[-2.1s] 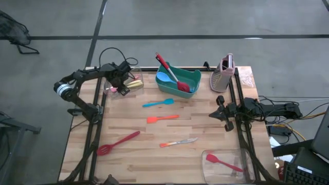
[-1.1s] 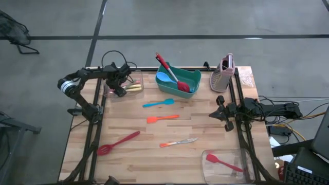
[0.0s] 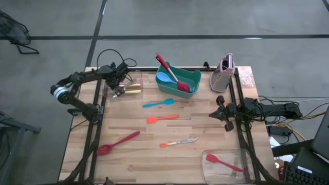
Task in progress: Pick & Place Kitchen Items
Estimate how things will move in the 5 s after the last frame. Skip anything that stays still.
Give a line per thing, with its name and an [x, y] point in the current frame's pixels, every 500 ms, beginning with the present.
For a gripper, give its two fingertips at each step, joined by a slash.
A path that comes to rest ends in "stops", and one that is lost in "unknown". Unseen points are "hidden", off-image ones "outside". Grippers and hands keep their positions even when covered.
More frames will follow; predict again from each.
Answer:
pink spatula: [123, 87] [123, 88] [124, 89] [124, 88] [125, 86] [125, 83] [135, 87] [160, 110] [171, 121] [173, 124] [174, 124]
robot's left gripper: [114, 84]/[114, 84] [116, 86]/[116, 86] [116, 86]/[118, 90] [117, 88]/[119, 91] [116, 86]/[116, 87] [116, 86]/[116, 87] [127, 86]/[127, 86] [159, 111]/[159, 112] [168, 122]/[168, 122] [172, 123]/[172, 124] [172, 124]/[172, 125]
robot's right gripper: [209, 116]/[209, 116] [209, 116]/[209, 116] [209, 116]/[209, 116] [209, 116]/[209, 116] [209, 116]/[209, 116] [209, 116]/[209, 116] [209, 116]/[209, 116] [209, 116]/[209, 116] [209, 116]/[209, 116] [210, 115]/[209, 115] [211, 107]/[211, 107]

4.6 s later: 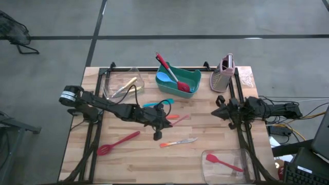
pink spatula: [174, 124] [174, 124] [174, 124] [175, 121] [176, 120] [176, 119] [176, 119] [176, 119] [176, 119] [178, 120] [195, 131]
robot's left gripper: [172, 123]/[172, 124] [172, 124]/[172, 125] [171, 124]/[171, 125] [172, 122]/[172, 123] [172, 121]/[172, 122] [172, 121]/[172, 121] [172, 120]/[172, 121] [172, 120]/[172, 121] [172, 120]/[172, 121] [172, 117]/[172, 122] [171, 115]/[172, 122]
robot's right gripper: [211, 113]/[211, 113] [209, 109]/[209, 109] [204, 112]/[203, 108] [197, 115]/[195, 107] [184, 116]/[183, 108] [183, 115]/[182, 112] [183, 114]/[183, 113] [183, 114]/[183, 113] [183, 114]/[183, 113] [183, 115]/[182, 114] [195, 123]/[194, 122]

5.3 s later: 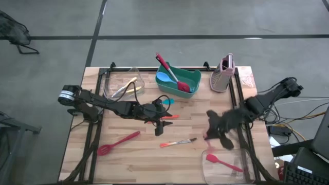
pink spatula: [209, 145] [221, 162] [220, 163] [220, 164] stops
orange spatula: [162, 119] [162, 119] [162, 119] [162, 119] [162, 119] [162, 119] [162, 118] [167, 121] [173, 123] [175, 123] [176, 123]
robot's left gripper: [171, 114]/[172, 121] [171, 114]/[172, 121] [171, 114]/[172, 121] [168, 111]/[169, 117] [154, 112]/[156, 118] [153, 115]/[154, 120] [152, 119]/[153, 124] [157, 119]/[157, 120] [163, 122]/[163, 122] stops
robot's right gripper: [205, 140]/[204, 139] [215, 166]/[215, 164] [216, 163]/[217, 159] [208, 149]/[208, 141] [198, 131]/[200, 121] [197, 130]/[199, 120] [197, 129]/[198, 121] [197, 127]/[198, 120] [192, 125]/[195, 117] [191, 125]/[193, 116] [190, 123]/[191, 118]

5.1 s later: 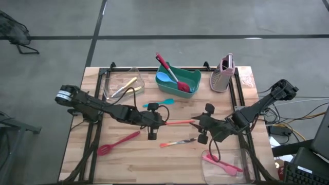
orange spatula: [176, 123] [176, 123] [176, 123] [175, 123] [175, 123] [176, 124] [184, 130] [203, 145] [229, 152] [226, 152] [223, 154]
robot's left gripper: [166, 122]/[166, 122] [166, 122]/[165, 122] [166, 122]/[166, 123] [165, 122]/[165, 122] [166, 122]/[166, 123] [166, 122]/[166, 123] [167, 119]/[167, 122] [168, 117]/[168, 123] [167, 118]/[167, 123] [167, 118]/[167, 123] [165, 114]/[165, 119]
robot's right gripper: [190, 123]/[191, 118] [189, 122]/[190, 120] [189, 124]/[190, 120] [188, 123]/[189, 123] [187, 125]/[188, 120] [187, 124]/[188, 121] [188, 126]/[188, 125] [210, 136]/[210, 135] [236, 142]/[236, 142] [235, 153]/[237, 151] [228, 154]/[230, 148]

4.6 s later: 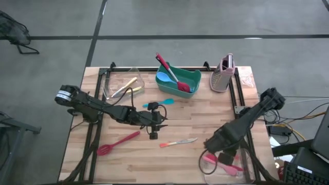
blue spatula: [159, 103] [159, 103] [159, 103] [159, 103] [159, 103] [159, 104] [159, 105] [159, 112] [160, 116] stops
robot's left gripper: [167, 118]/[167, 123] [163, 111]/[164, 116] [165, 104]/[166, 108] [169, 100]/[171, 105] [167, 94]/[170, 102] [167, 99]/[169, 107] [164, 101]/[166, 107] [165, 114]/[165, 115] [168, 112]/[168, 115] [170, 110]/[171, 117] [169, 118]/[169, 120]
robot's right gripper: [234, 154]/[235, 151] [227, 152]/[228, 145] [211, 135]/[213, 124] [207, 132]/[210, 121] [206, 131]/[208, 122] [205, 132]/[207, 122] [205, 132]/[208, 122] [205, 132]/[207, 123] [205, 131]/[207, 124] [205, 131]/[206, 124] [203, 129]/[204, 123]

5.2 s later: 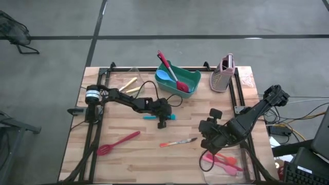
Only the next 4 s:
blue spatula: [160, 117] [162, 117] [161, 120] [161, 121] [162, 121] [172, 126] [197, 145] [217, 158] [220, 163]
robot's right gripper: [200, 128]/[201, 124] [187, 130]/[189, 125] [177, 124]/[180, 116] [173, 122]/[175, 116] [173, 120]/[173, 119] [177, 123]/[177, 122] [208, 143]/[208, 142] [232, 157]/[232, 157] [234, 164]/[234, 162]

